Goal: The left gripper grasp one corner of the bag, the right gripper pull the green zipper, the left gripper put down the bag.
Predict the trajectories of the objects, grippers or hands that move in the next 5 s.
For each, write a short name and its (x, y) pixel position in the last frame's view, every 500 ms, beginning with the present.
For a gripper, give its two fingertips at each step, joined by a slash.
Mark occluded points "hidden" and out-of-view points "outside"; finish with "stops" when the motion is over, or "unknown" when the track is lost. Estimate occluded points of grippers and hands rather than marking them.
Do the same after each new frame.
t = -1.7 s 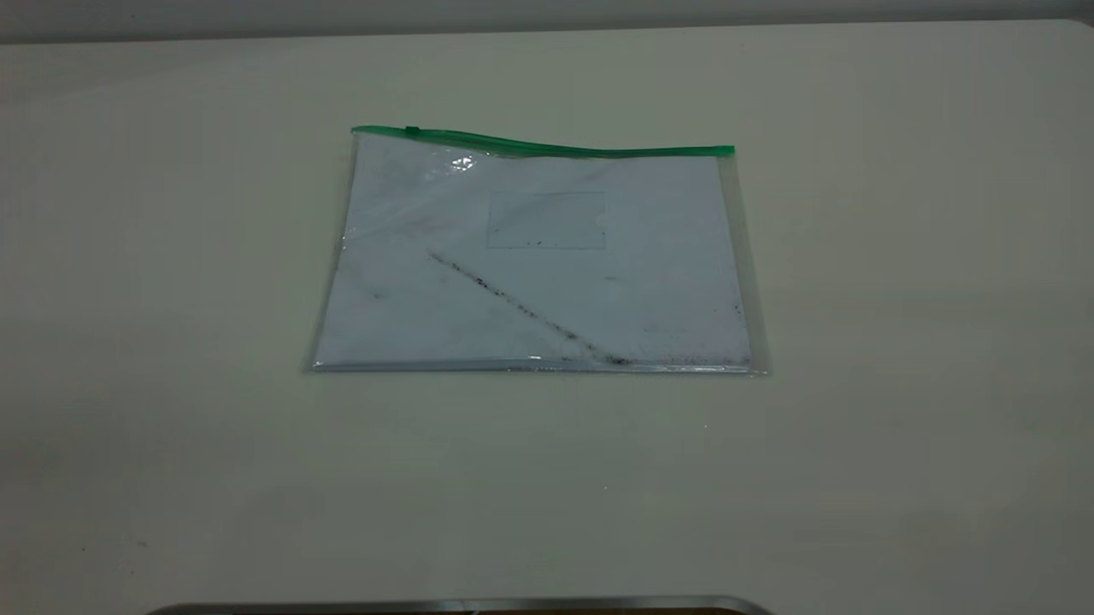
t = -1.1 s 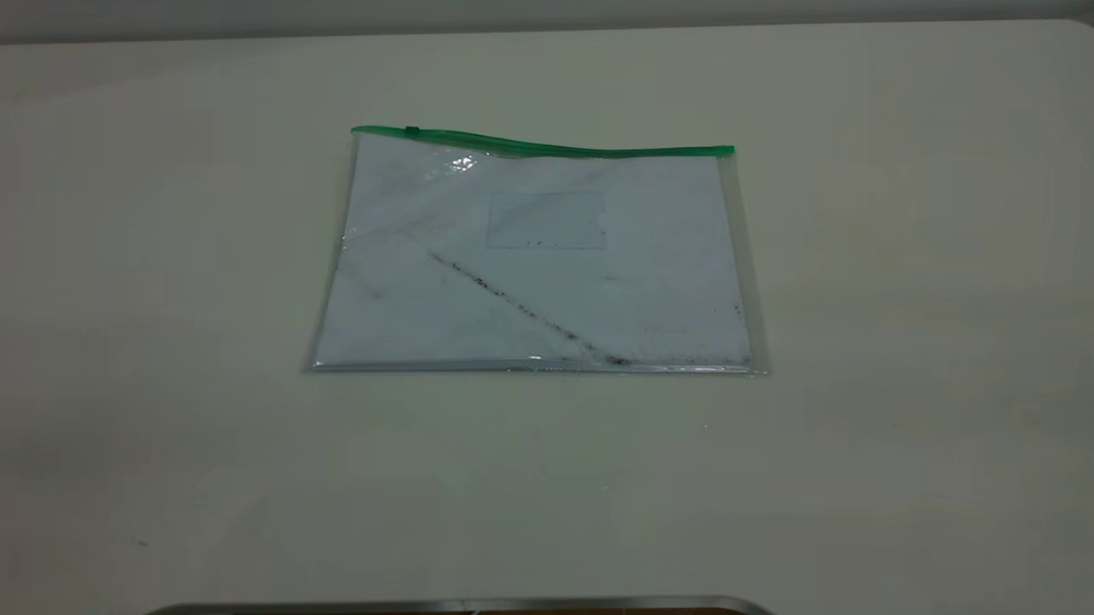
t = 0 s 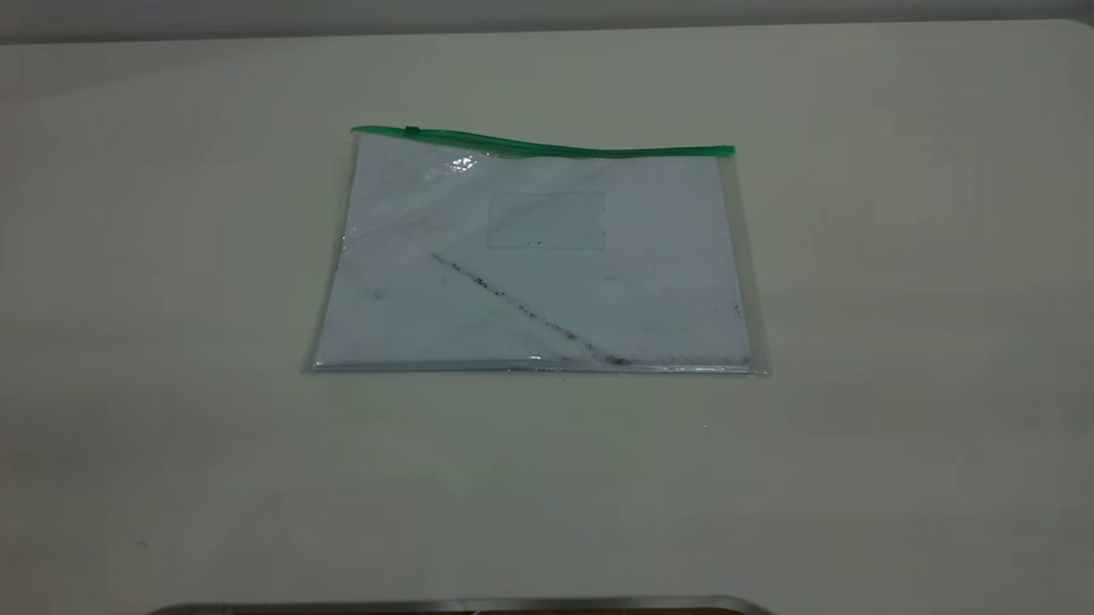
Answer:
clear plastic bag with green zipper: (540, 256) (540, 256) (540, 256) (540, 256) (540, 256) (540, 256) (540, 255) (541, 254) (551, 262) (577, 283) (626, 306)
robot's left gripper: outside outside outside/(42, 20) (191, 124)/(249, 116) (269, 126)/(316, 119) (315, 164)/(356, 155) (361, 181)/(397, 174) (390, 171)/(398, 170) (428, 111)/(428, 113) (514, 112)/(512, 116) (578, 124)/(575, 129)
robot's right gripper: outside outside outside outside outside outside outside outside outside outside (681, 96)/(717, 74)

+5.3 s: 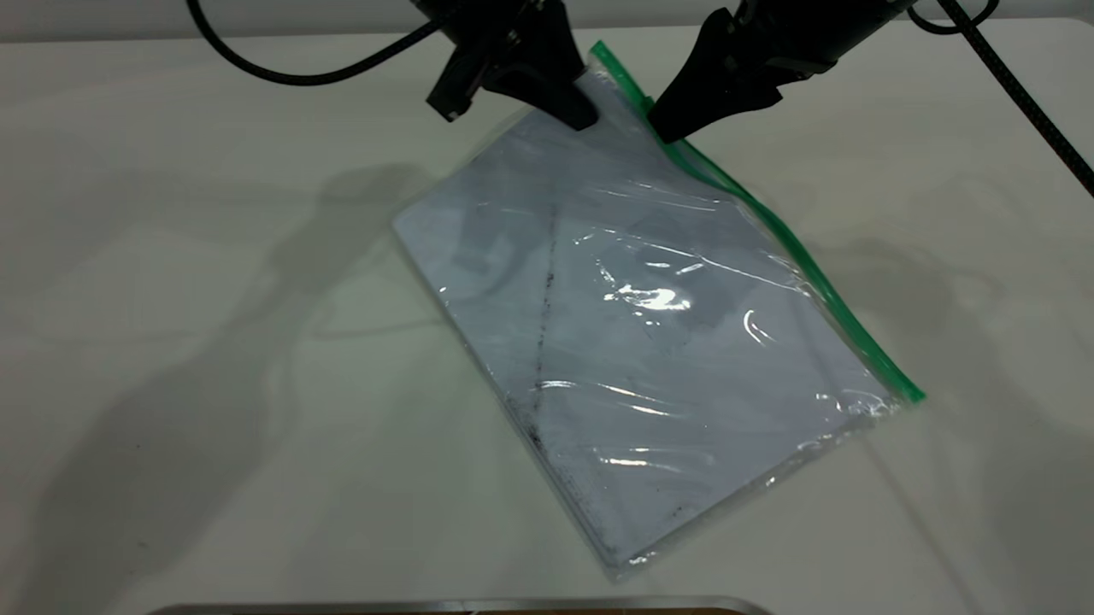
clear plastic bag with green zipper: (646, 313) (676, 318) (679, 318) (651, 304) (624, 290) (608, 256) (591, 222) (586, 221) (588, 243) (590, 263) (601, 255)
robot's left gripper: (601, 125)/(598, 130) (645, 118)/(642, 124) (649, 118)/(646, 123) (644, 81)/(642, 86) (637, 84)/(634, 89) (626, 76)/(624, 81) (586, 16)/(584, 21) (575, 41)/(574, 46) (612, 70)/(609, 75) (601, 77)/(598, 82) (616, 66)/(614, 72)
robot's right gripper: (658, 132)/(689, 112) (652, 118)/(675, 105) (668, 112)/(670, 110) (685, 111)/(687, 110) (686, 136)/(688, 135) (682, 136)/(687, 134) (702, 193)/(710, 189) (678, 105)/(715, 86) (669, 105)/(707, 89) (662, 130)/(692, 118) (661, 121)/(695, 109)

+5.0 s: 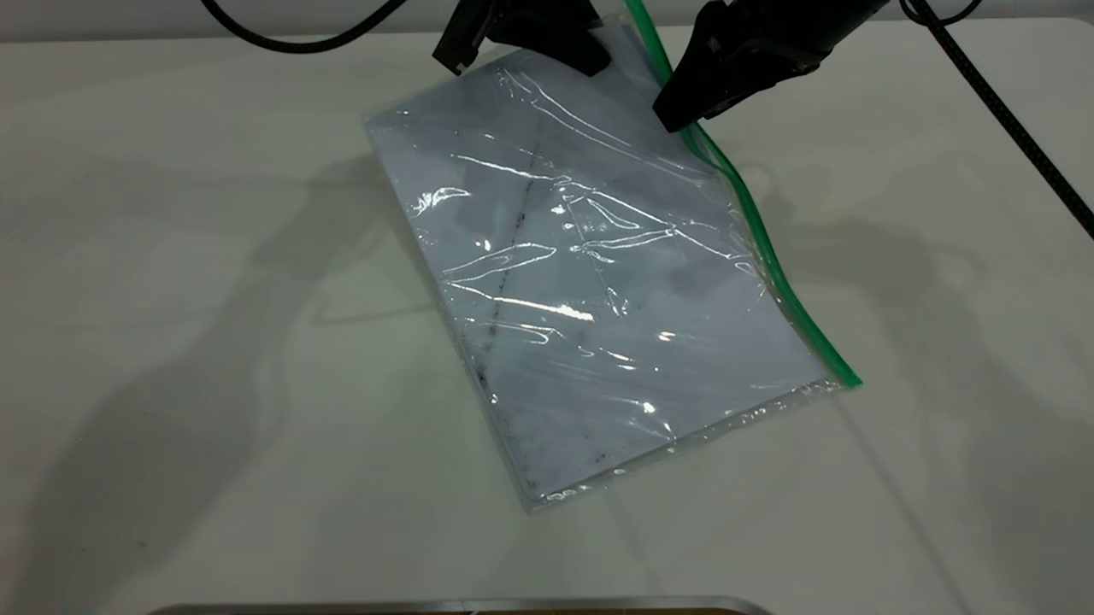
clear plastic bag with green zipper: (602, 256) (599, 246) (596, 236) (600, 232) (610, 231) (618, 230) (598, 205) (586, 202) (573, 202) (546, 242) (556, 260)
robot's left gripper: (615, 68)/(612, 73) (624, 66)/(621, 72) (625, 53)/(622, 58) (613, 30)/(611, 35) (620, 17)/(618, 22) outside/(584, 4) outside outside outside/(503, 3) (517, 8)/(516, 22) outside
robot's right gripper: (661, 121)/(695, 109) (665, 116)/(685, 110) (680, 119)/(684, 117) (687, 123)/(691, 122) (738, 163)/(742, 161) (776, 220)/(780, 217) (803, 261)/(806, 259) (822, 282)/(826, 280) (811, 274)/(827, 269) (782, 237)/(815, 220) outside

